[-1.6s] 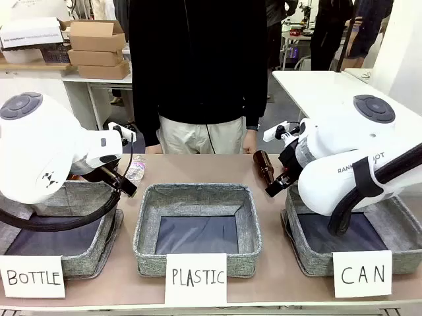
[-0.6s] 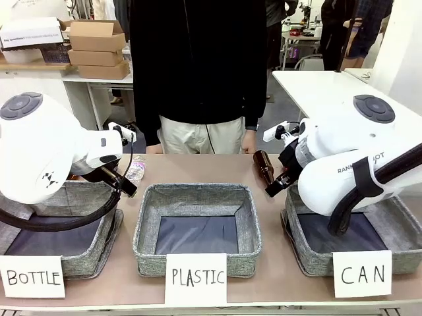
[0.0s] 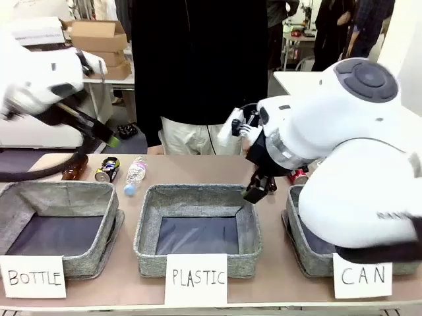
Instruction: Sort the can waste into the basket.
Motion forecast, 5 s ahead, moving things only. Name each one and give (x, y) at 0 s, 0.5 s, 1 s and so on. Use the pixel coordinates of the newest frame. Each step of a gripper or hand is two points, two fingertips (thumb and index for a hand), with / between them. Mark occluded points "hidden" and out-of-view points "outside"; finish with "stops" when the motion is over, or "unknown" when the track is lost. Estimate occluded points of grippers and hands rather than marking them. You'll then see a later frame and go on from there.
brown glass bottle: (73, 169) (73, 169) (73, 169) (73, 169) (73, 169) (92, 145) (142, 88) (182, 24) (119, 108) (47, 218) (58, 235)
hand on the left: (162, 159)/(156, 165) (162, 158)/(156, 165) (162, 158)/(156, 164) (163, 152)/(159, 159) (132, 149)/(122, 154) (103, 135)/(86, 139) (154, 90)/(140, 98) (193, 30)/(176, 20) (135, 108)/(109, 107) (66, 206)/(30, 217) (86, 202)/(54, 214)
robot's left gripper: (112, 145)/(86, 131) (74, 126)/(46, 103) (76, 138)/(51, 124) (45, 98)/(40, 120) (26, 65)/(30, 101) (24, 69)/(28, 105) stops
robot's right gripper: (259, 162)/(244, 192) (260, 156)/(244, 189) (264, 123)/(239, 144) (339, 51)/(322, 21) (403, 115)/(392, 82) (404, 89)/(394, 51) (404, 93)/(393, 57) (383, 110)/(350, 100) (376, 111)/(344, 102) (350, 136)/(321, 132) (338, 134)/(312, 131)

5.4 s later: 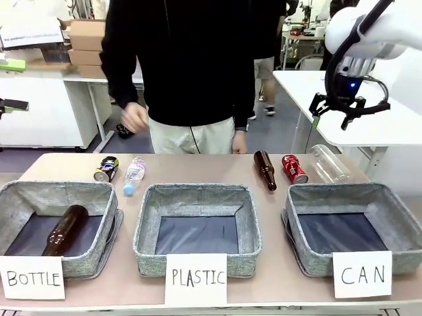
small plastic bottle with blue cap: (134, 175) (134, 175) (134, 175) (134, 175) (146, 143) (175, 63) (189, 12) (186, 64) (183, 229) (190, 231) (190, 232)
crushed red can: (294, 169) (294, 169) (294, 169) (294, 169) (296, 163) (302, 146) (319, 122) (362, 118) (378, 160) (377, 167) (368, 198)
large clear plastic bottle: (330, 167) (330, 167) (335, 167) (356, 166) (360, 166) (348, 166) (333, 167) (317, 167) (305, 168) (299, 168) (295, 169)
hand on the left: (148, 124)/(142, 129) (152, 150)/(145, 157) (153, 159)/(147, 165) (157, 152)/(151, 157) (169, 120)/(164, 121) (189, 60)/(179, 54) (200, 19)/(185, 10) (197, 65)/(180, 68) (190, 198)/(166, 215) (174, 133)/(166, 145) (166, 136)/(160, 145)
robot's right gripper: (342, 130)/(315, 127) (318, 155)/(293, 155) (313, 175)/(290, 177) (306, 177)/(290, 177) (303, 178)/(289, 178) (303, 175)/(290, 175) (326, 123)/(312, 122) (382, 123)/(369, 122) (393, 171)/(381, 171) (393, 176)/(381, 176) (395, 175)/(378, 175)

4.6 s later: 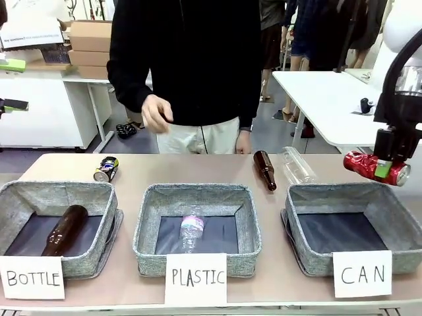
crushed red can: (377, 169) (366, 205) (358, 234) stops
large clear plastic bottle: (298, 169) (294, 169) (290, 169) (289, 169) (290, 169) (290, 169) (293, 160) (246, 78) (206, 41) (198, 113) (191, 230)
hand on the left: (171, 120)/(166, 131) (164, 140)/(158, 149) (156, 157)/(150, 164) (150, 160)/(144, 166) (155, 158)/(149, 164) (160, 157)/(154, 164) (164, 156)/(157, 163) (164, 156)/(157, 164) (163, 156)/(157, 164) (160, 155)/(154, 162) (156, 153)/(150, 161)
hand on the right: (237, 152)/(243, 156) (233, 152)/(239, 156) (230, 152)/(236, 156) (230, 153)/(236, 158) (234, 153)/(242, 158) (260, 160)/(277, 164) (282, 155)/(308, 158) (237, 76)/(261, 81) (200, 41)/(222, 48) (197, 107)/(222, 118) (198, 211)/(226, 231)
robot's left gripper: (24, 68)/(28, 104) (24, 68)/(28, 104) (24, 68)/(28, 104) (24, 68)/(28, 104) (24, 68)/(28, 104) (24, 68)/(28, 104) (24, 68)/(28, 104) (55, 94)/(38, 112) (93, 115)/(71, 122) (96, 114)/(73, 121) (120, 151)/(97, 155)
robot's right gripper: (394, 175)/(379, 175) (397, 174)/(378, 174) (395, 169)/(373, 167) (403, 113)/(395, 77) stops

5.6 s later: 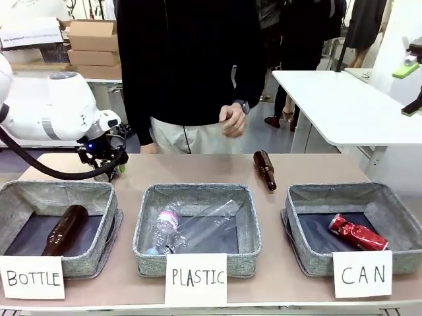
black and yellow can: (106, 169) (106, 169) (106, 169) (93, 149) (58, 110) (24, 115) (95, 116) (248, 140) (336, 170) (345, 184) (339, 195)
dark brown glass bottle: (264, 169) (264, 169) (264, 169) (264, 169) (264, 169) (264, 169) (226, 115) hidden (194, 37) stops
hand on the left: (156, 154)/(150, 161) (153, 155)/(147, 162) (151, 157)/(144, 163) (154, 157)/(147, 164) (163, 157)/(156, 163) (163, 156)/(157, 163) (162, 156)/(156, 163) (182, 94)/(175, 95) (198, 47)/(191, 46) (200, 47)/(192, 43) (199, 50)/(190, 42)
hand on the right: (221, 120)/(224, 128) (225, 132)/(229, 139) (230, 144)/(234, 150) (232, 152)/(237, 157) (238, 152)/(245, 156) (258, 153)/(274, 155) (218, 116)/(234, 117) (194, 64)/(206, 63) (192, 46)/(200, 45) (200, 46)/(200, 55) (214, 70)/(212, 84)
robot's left gripper: (123, 172)/(99, 171) (114, 177)/(112, 177) (114, 175)/(110, 175) (113, 168)/(101, 168) (74, 105)/(62, 111) (36, 116)/(28, 129) (83, 116)/(76, 128) (261, 132)/(251, 137) (377, 205)/(361, 198) (360, 189)/(346, 183) (366, 209)/(352, 197)
robot's right gripper: (406, 114)/(397, 79) (406, 114)/(397, 79) (406, 114)/(397, 79) (406, 114)/(397, 79) (406, 114)/(397, 78) (406, 114)/(397, 78) (410, 110)/(401, 75) outside outside outside outside

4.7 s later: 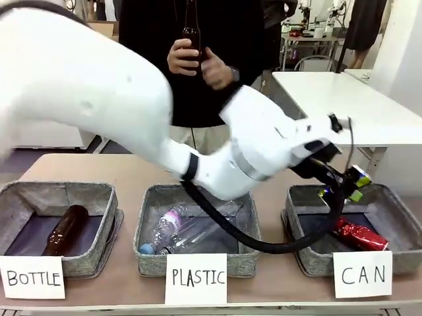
black and yellow can: (344, 187) (336, 201) (328, 215) (321, 226) stops
dark brown glass bottle: (191, 38) (190, 37) (189, 37) (186, 39) (172, 54) (158, 70) (131, 107) (94, 159) (56, 211) (42, 232) (42, 232)
hand on the left: (200, 50)/(191, 42) (199, 50)/(190, 43) (198, 49)/(190, 43) (196, 51)/(187, 47) (184, 64)/(174, 67) (173, 77)/(162, 87) (164, 91)/(155, 104) (157, 107)/(152, 117) (149, 123)/(150, 131) (146, 144)/(144, 150) (146, 157)/(140, 164)
hand on the right: (207, 49)/(202, 65) (219, 84)/(218, 97) (231, 120)/(233, 128) (240, 149)/(245, 154) (238, 151)/(244, 156) (237, 153)/(242, 158) (235, 153)/(240, 158) (231, 153)/(237, 158) (228, 152)/(233, 157) stops
robot's left gripper: (360, 195)/(347, 188) (369, 206)/(355, 196) (365, 206)/(342, 187) (348, 191)/(324, 176) (220, 138)/(196, 142) (80, 91)/(79, 123) (49, 66)/(62, 105) (57, 72)/(66, 109) stops
robot's right gripper: outside outside outside outside outside (398, 95)/(389, 46) (365, 74)/(358, 23) (368, 76)/(362, 25) stops

